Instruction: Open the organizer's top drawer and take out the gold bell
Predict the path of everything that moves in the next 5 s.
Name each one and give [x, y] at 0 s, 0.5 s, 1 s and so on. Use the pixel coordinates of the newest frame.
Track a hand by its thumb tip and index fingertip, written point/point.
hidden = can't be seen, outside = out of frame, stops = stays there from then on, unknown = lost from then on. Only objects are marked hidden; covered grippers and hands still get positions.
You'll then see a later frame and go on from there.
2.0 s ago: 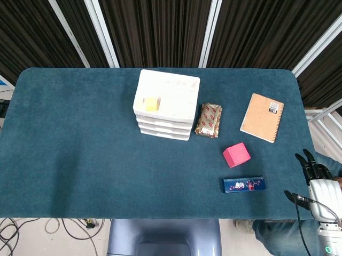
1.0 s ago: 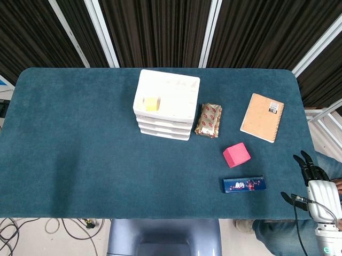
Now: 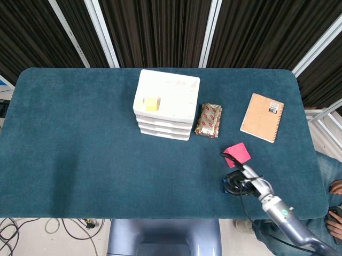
five-fingered robot hand: [225, 187]/[224, 181] [194, 171]/[198, 167] [180, 163]/[180, 158] [173, 158]/[172, 153] [166, 156]/[165, 150] [163, 153]/[162, 147] [160, 151]/[159, 144] [158, 150]/[157, 143] stops

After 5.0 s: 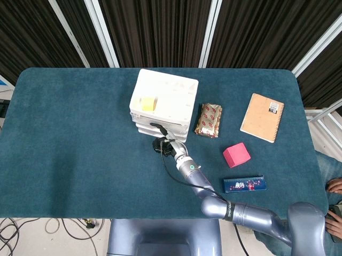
clear plastic top drawer: [162, 108] [161, 111] [160, 114] [161, 115] [161, 115] [161, 115] [161, 115] [161, 115] [160, 115] [159, 117] [157, 121]
five-fingered robot hand: [156, 150]/[154, 143] [155, 153]/[153, 146] [153, 155]/[151, 148] [155, 157]/[153, 151] [159, 163]/[157, 156] [167, 166]/[165, 158] [179, 157]/[177, 149] [174, 153]/[173, 146] [168, 152]/[167, 145] [163, 152]/[162, 145] [161, 155]/[160, 147]

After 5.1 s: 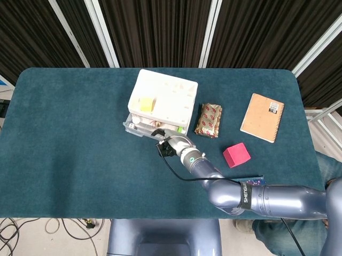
clear plastic top drawer: [157, 122] [154, 127] [152, 133] [152, 136] stops
gold bell: [158, 123] [156, 129] [154, 134] [153, 137] [153, 137] [153, 137] [153, 137] [153, 137] [153, 137] [153, 137] hidden
five-fingered robot hand: [160, 155]/[159, 148] [159, 160]/[158, 153] [157, 164]/[156, 157] [156, 163]/[153, 151] [158, 156]/[151, 133] [162, 148]/[153, 121] [158, 143]/[147, 118] [152, 147]/[141, 123] [153, 150]/[143, 129] [153, 148]/[144, 128] [151, 146]/[143, 129]

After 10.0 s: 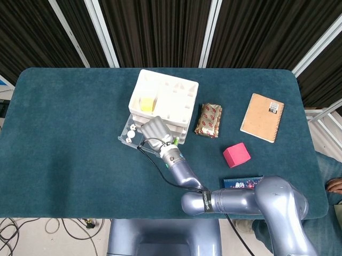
gold bell: hidden hidden hidden [169, 129] [198, 135] [210, 154] [210, 165] stops
five-fingered robot hand: [150, 141]/[148, 133] [150, 141]/[148, 134] [154, 137]/[151, 130] [170, 132]/[167, 125] [200, 139]/[197, 132] [211, 157]/[208, 150] [211, 168]/[208, 161] [211, 169]/[208, 161] [211, 170]/[207, 156] [229, 165]/[227, 144] [259, 157]/[261, 129]

